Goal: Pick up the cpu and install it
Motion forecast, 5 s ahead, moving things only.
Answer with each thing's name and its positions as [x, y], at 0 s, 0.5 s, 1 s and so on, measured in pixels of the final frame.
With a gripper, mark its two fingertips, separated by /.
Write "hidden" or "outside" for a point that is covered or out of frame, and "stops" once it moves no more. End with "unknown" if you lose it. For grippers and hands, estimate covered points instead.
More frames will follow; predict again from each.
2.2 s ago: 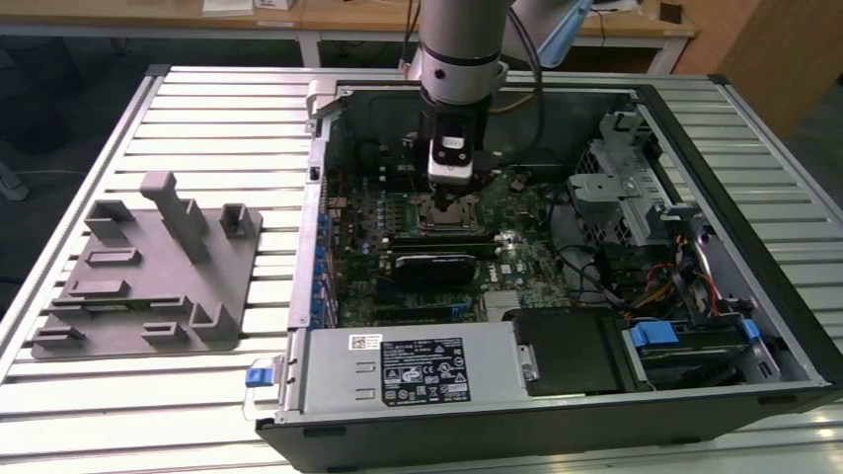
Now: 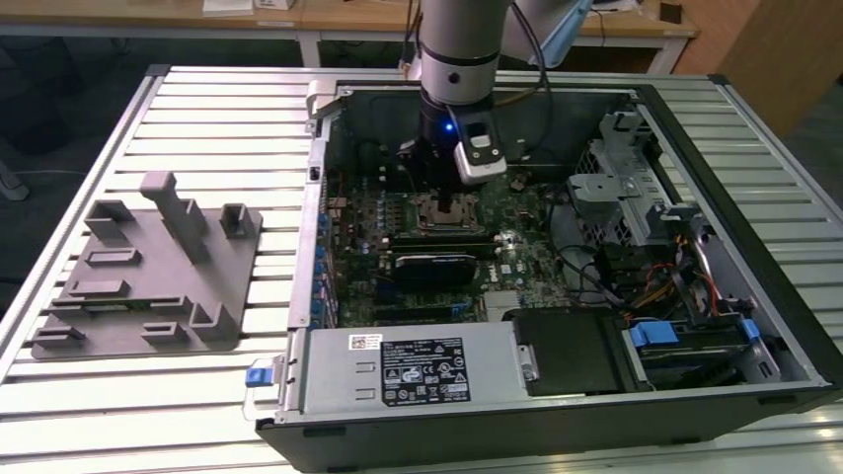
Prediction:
gripper: [443, 208]/[443, 208] [444, 208]/[443, 208] [444, 209]/[444, 209] [444, 210]/[443, 210] [439, 211]/[439, 211] [435, 213]/[435, 213] [431, 214]/[431, 214] stops

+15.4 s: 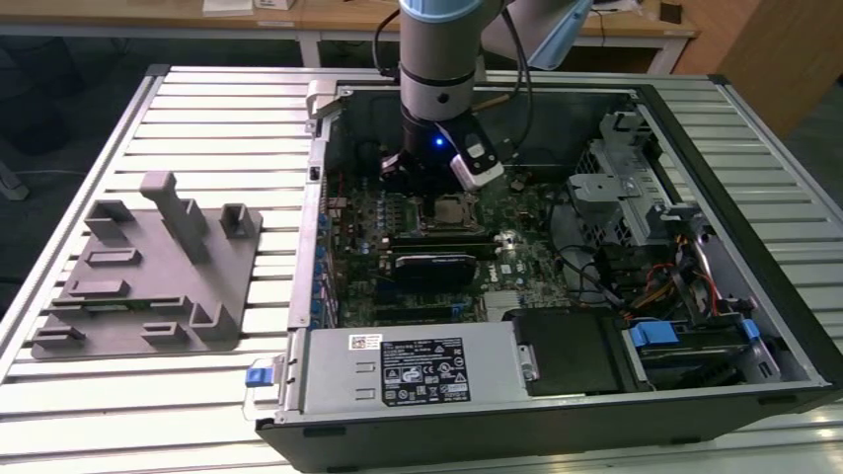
thin metal CPU socket lever: [419, 215] [419, 215] [418, 215] [417, 213] [416, 209] [416, 202] [415, 197] [415, 196] [415, 195] [414, 191] [414, 189]
gripper: [427, 211]/[427, 211] [428, 211]/[427, 211] [428, 210]/[427, 210] [427, 209]/[427, 209] [428, 206]/[427, 206] [428, 203]/[428, 203] [428, 200]/[428, 200] [428, 199]/[428, 199] [431, 199]/[431, 199] [438, 199]/[438, 199] [447, 199]/[447, 199]

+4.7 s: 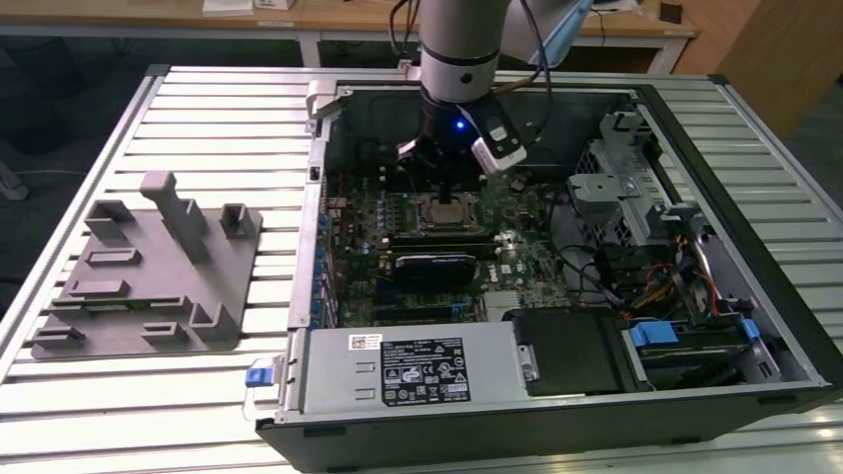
gripper: [442, 199]/[441, 199] [449, 199]/[449, 199] [450, 195]/[450, 195] [452, 187]/[451, 187] [453, 180]/[452, 180] [453, 177]/[452, 177] [453, 177]/[452, 177] [453, 177]/[452, 177] [449, 177]/[449, 177] [439, 178]/[438, 178] [426, 178]/[426, 178]

